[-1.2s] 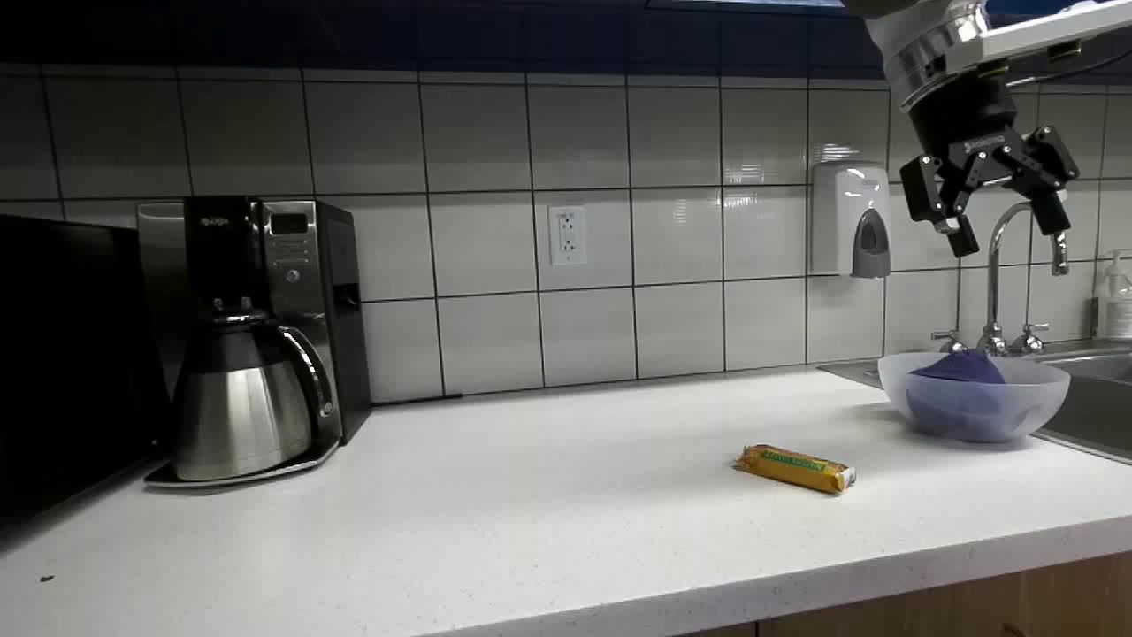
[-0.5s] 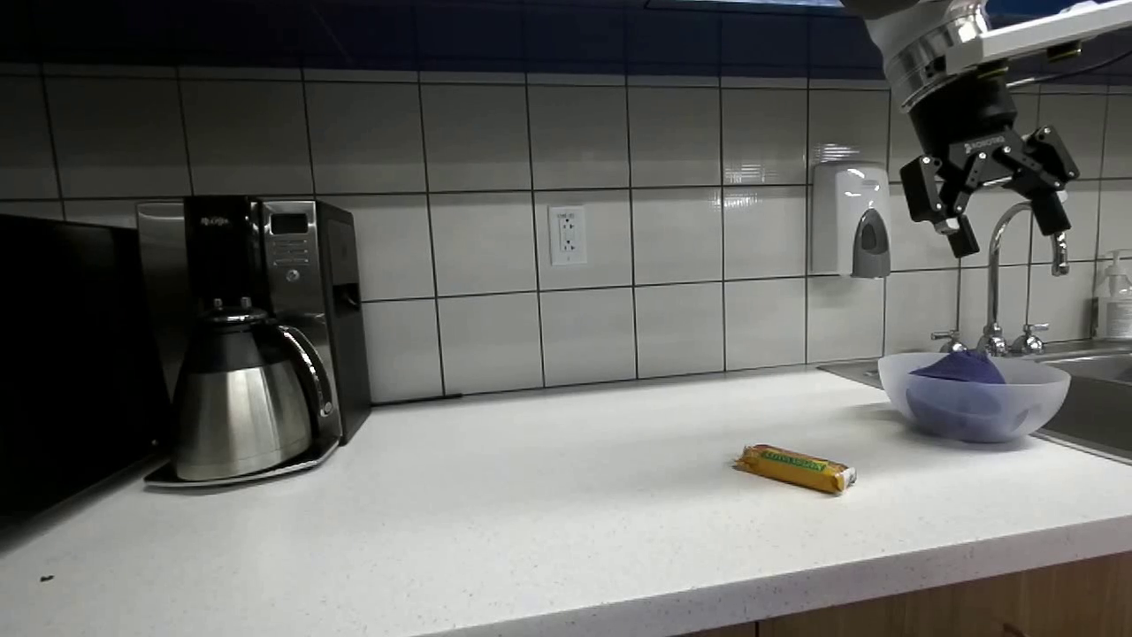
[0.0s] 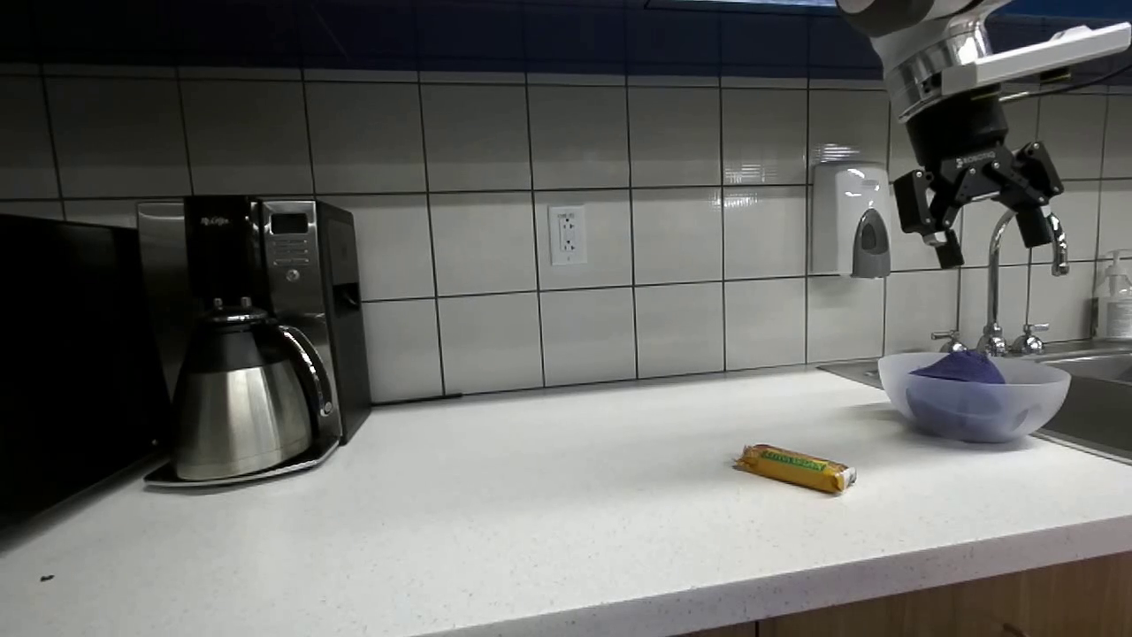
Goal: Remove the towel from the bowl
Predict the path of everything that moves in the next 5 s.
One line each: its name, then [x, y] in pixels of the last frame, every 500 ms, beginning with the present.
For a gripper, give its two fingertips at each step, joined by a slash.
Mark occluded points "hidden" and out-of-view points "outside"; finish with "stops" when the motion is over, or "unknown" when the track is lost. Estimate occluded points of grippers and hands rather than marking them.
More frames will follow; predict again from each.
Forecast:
purple towel: [960, 396] [960, 396] [960, 396] [960, 396] [960, 396] [960, 396] [961, 397] [964, 398] [967, 392] [977, 347] [918, 332]
gripper: [1034, 247]/[959, 267] [1034, 267]/[959, 285] [1042, 296]/[965, 308] [1024, 335]/[949, 342] [1011, 359]/[937, 363] [1014, 383]/[939, 386] [1017, 403]/[946, 405] [995, 412]/[968, 412] [990, 394]/[981, 395] [991, 318]/[982, 320] [930, 291]/[922, 292]

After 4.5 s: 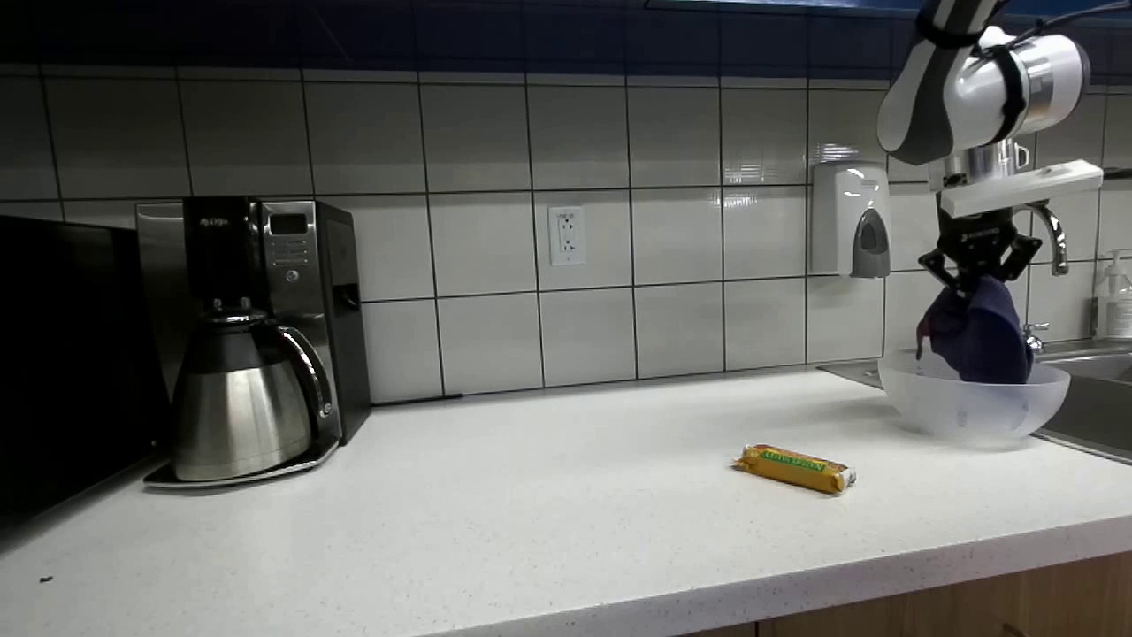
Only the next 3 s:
purple towel: [978, 343] [914, 331] [847, 324] [797, 344] [784, 381] [792, 412] [798, 409]
gripper: [989, 314]/[980, 316] [925, 291]/[917, 292] [843, 294]/[837, 296] [782, 304]/[776, 305] [791, 367]/[784, 368] [815, 412]/[802, 414] [862, 379]/[811, 388]

